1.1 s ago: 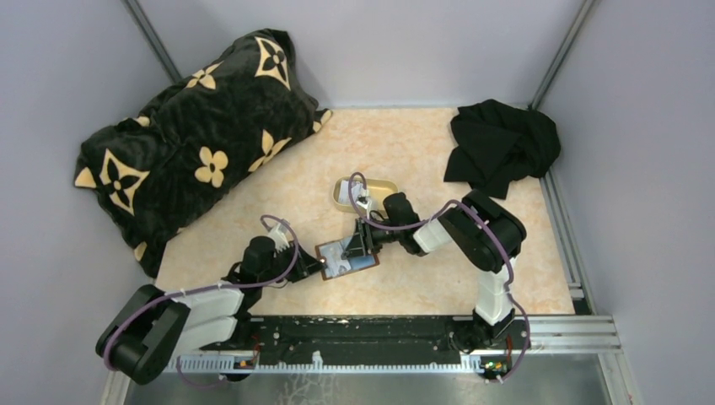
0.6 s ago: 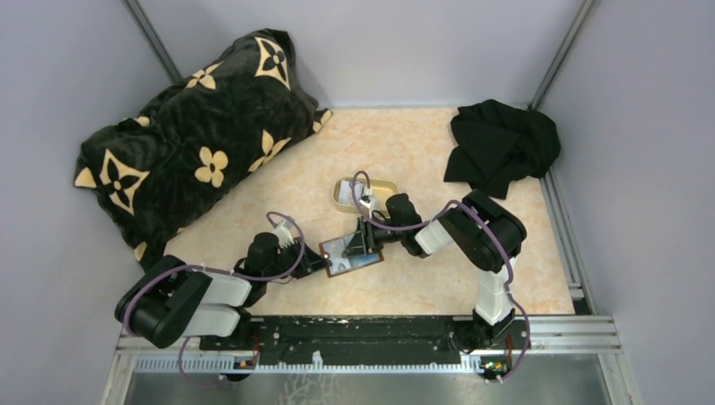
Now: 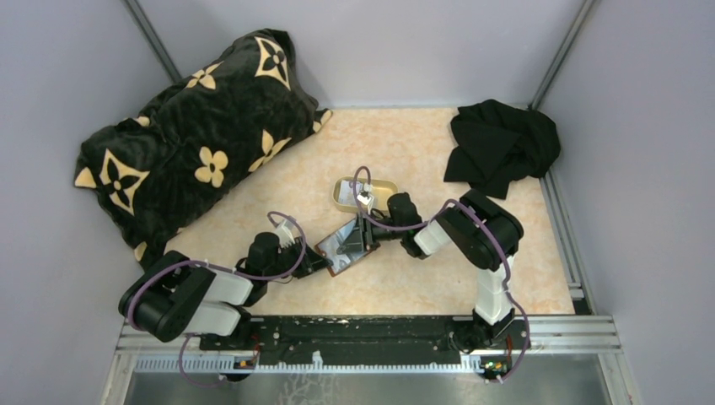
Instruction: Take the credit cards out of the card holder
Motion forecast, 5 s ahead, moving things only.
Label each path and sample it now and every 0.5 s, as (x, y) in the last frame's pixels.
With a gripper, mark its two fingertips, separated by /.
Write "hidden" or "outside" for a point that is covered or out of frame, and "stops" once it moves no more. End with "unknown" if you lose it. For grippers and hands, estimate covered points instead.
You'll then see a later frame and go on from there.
light grey credit card: (337, 251) (341, 253) (345, 251) (355, 248) (364, 239) (365, 211) (359, 185) (355, 188) (351, 190) stops
robot's right gripper: (336, 252)/(339, 251) (337, 263)/(340, 263) (344, 258)/(347, 258) (356, 253)/(357, 253) (366, 245)/(366, 245) (363, 210)/(363, 210) (356, 184)/(356, 184) (354, 192)/(354, 192) (348, 194)/(348, 194) (350, 195)/(353, 196) (366, 199)/(370, 199)

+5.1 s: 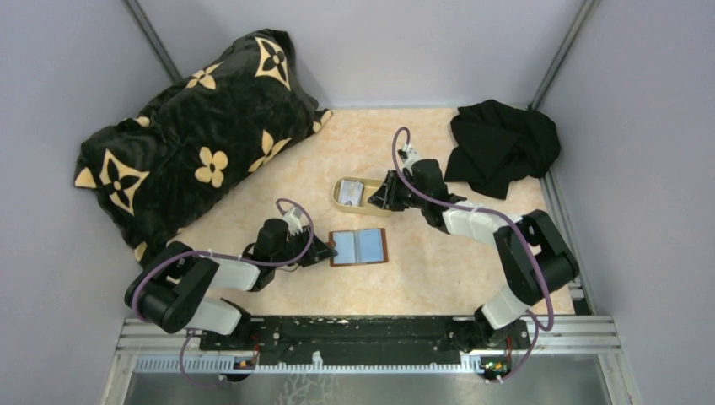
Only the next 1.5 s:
robot's left gripper: (332, 252)/(335, 251) (315, 245)/(332, 241) (303, 246)/(324, 243) (297, 238)/(319, 235)
robot's right gripper: (370, 199)/(374, 200) (380, 213)/(384, 213) (381, 218)/(385, 217) (387, 223)/(391, 222)

